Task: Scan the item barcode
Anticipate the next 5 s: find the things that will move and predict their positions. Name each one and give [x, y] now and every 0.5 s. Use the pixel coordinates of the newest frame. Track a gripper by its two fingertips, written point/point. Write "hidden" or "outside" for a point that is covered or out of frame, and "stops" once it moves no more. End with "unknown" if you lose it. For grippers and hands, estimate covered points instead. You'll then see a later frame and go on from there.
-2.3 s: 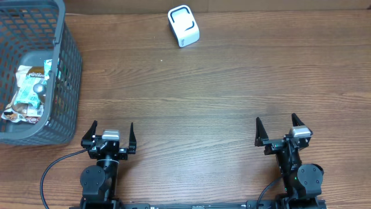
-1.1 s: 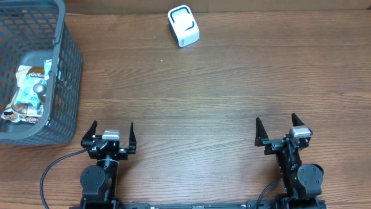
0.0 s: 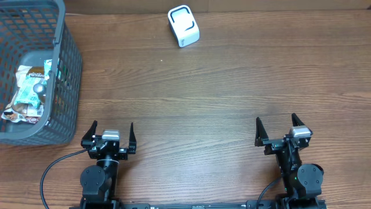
robot's left gripper: [97, 122]/[129, 124] [97, 122]/[129, 124] [98, 111]/[134, 118] [79, 121]/[127, 138] [95, 94]/[135, 115] [134, 84]/[153, 93] [137, 88]/[137, 88] [106, 93]/[117, 91] [66, 63]/[100, 54] outside/[22, 55] [8, 90]/[35, 77]

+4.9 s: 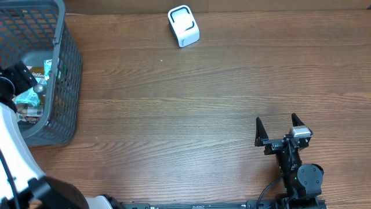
small yellow bottle with silver cap: [47, 95] [47, 95] [47, 95] [41, 92] [24, 75] [31, 53] [85, 55] [148, 80] [192, 90] [215, 94] [215, 95]
robot's left gripper: outside/[28, 74] [24, 92]/[51, 83] [39, 93]/[52, 89] [40, 92]/[49, 88] outside/[2, 59] [7, 44]/[18, 39] [70, 47]/[81, 45] [145, 69]/[154, 70] [190, 76]/[199, 77] [212, 84]/[220, 85] [211, 84]/[219, 85]

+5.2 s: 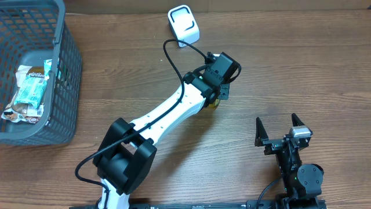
robot's left gripper: [210, 85]/[220, 86] [204, 83]/[230, 85] [209, 74]/[234, 81] [210, 83]/[228, 89] [213, 87]/[222, 89] [206, 88]/[231, 90] [180, 57]/[213, 62] [112, 60]/[139, 58] [23, 39]/[53, 27] outside/[30, 46] [31, 74]/[58, 65]

